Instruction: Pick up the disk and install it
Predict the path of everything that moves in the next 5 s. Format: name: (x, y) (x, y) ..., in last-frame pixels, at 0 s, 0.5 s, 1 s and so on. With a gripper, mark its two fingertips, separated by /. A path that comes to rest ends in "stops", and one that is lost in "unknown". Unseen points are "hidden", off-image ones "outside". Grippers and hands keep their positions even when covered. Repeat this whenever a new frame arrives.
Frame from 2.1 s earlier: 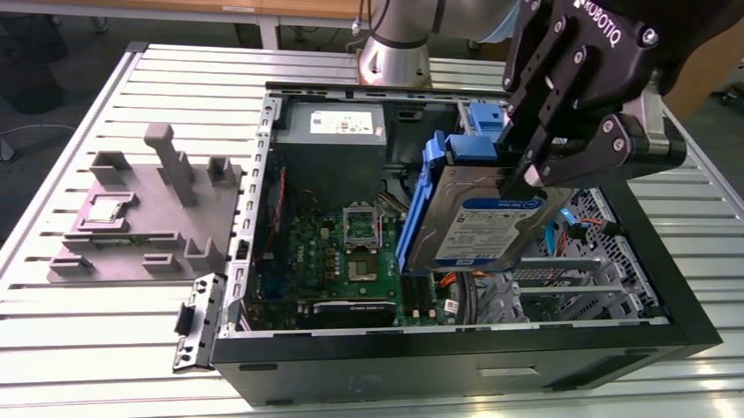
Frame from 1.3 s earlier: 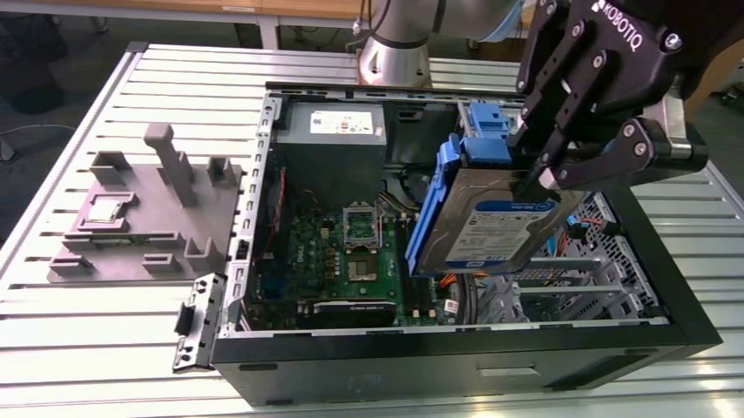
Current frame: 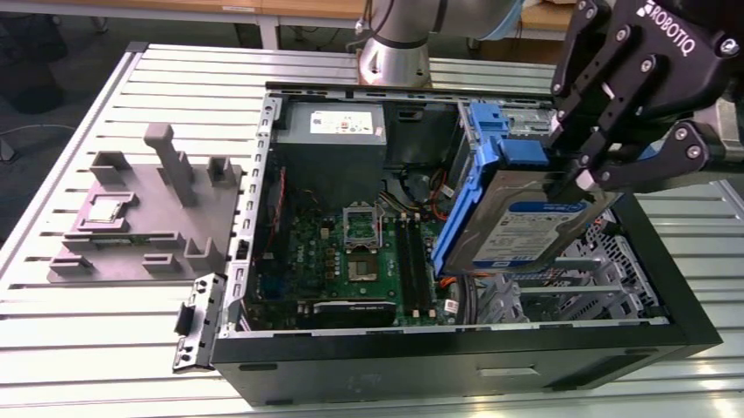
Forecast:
hard disk in blue caddy: (530, 210) (549, 211) (565, 212) (579, 212) (588, 214) (596, 215) (603, 217) (609, 219) (614, 220) stops
gripper: (552, 166)/(565, 194) (568, 166)/(582, 194) (586, 167)/(601, 194) (600, 167)/(615, 194) (611, 168)/(627, 195) (620, 170)/(637, 197) (626, 171)/(644, 198) (633, 173)/(652, 200) (641, 174)/(660, 200) stops

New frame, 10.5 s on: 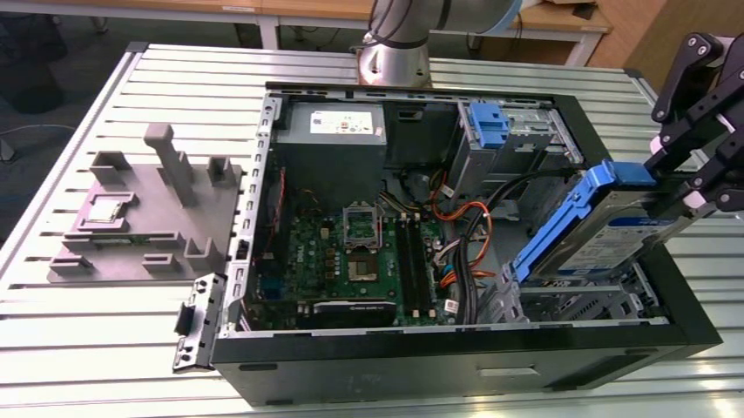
hard disk in blue caddy: (618, 224) (618, 224) (618, 224) (617, 224) (616, 226) (613, 230) (612, 232) stops
gripper: (647, 181)/(664, 208) (647, 181)/(664, 208) (646, 182)/(663, 208) (645, 182)/(662, 208) (643, 184)/(660, 210) (639, 189)/(655, 215) (638, 190)/(655, 216) (638, 190)/(654, 216) (636, 192)/(652, 218) stops

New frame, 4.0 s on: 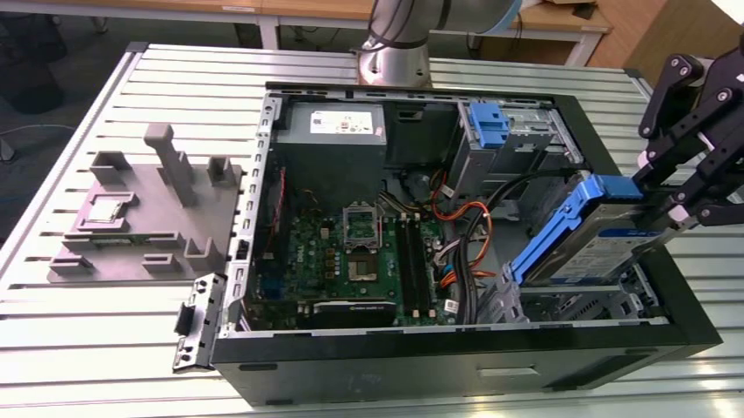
hard disk in blue caddy: (609, 236) (609, 236) (609, 236) (609, 236) (609, 236) (609, 236) (609, 236) (608, 237) (604, 241) (599, 246) (594, 251)
gripper: (636, 192)/(652, 218) (634, 194)/(650, 220) (634, 194)/(650, 220) (636, 192)/(652, 218) (636, 192)/(652, 218) (636, 193)/(652, 219) (636, 193)/(652, 219) (635, 194)/(651, 220) (630, 199)/(646, 225) (625, 205)/(639, 231) (619, 212)/(633, 237)

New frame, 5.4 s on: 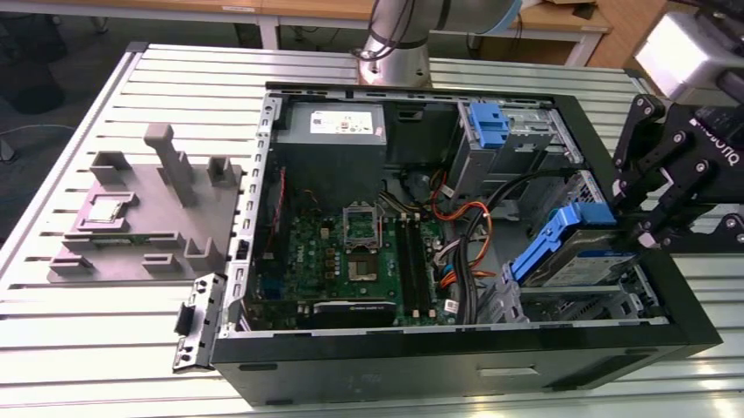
gripper: (615, 217)/(628, 242) (609, 223)/(622, 248) (606, 226)/(619, 251) (605, 226)/(618, 252) (603, 219)/(623, 257) (603, 219)/(623, 257) (603, 218)/(624, 259) (602, 216)/(626, 261) (604, 223)/(621, 254) stops

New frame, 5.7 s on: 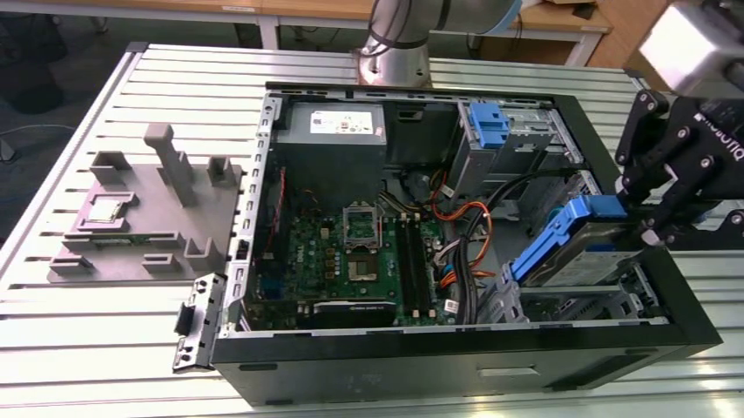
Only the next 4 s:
hard disk in blue caddy: (599, 250) (604, 244) (610, 237) (615, 231) (621, 225) (629, 215) (637, 206) (646, 196) (653, 188)
gripper: (616, 215)/(630, 240) (621, 209)/(635, 234) (622, 208)/(636, 233) (630, 199)/(645, 225) (641, 187)/(657, 213) (651, 176)/(668, 202) (659, 166)/(678, 192) (669, 155)/(689, 181) (678, 145)/(698, 172)

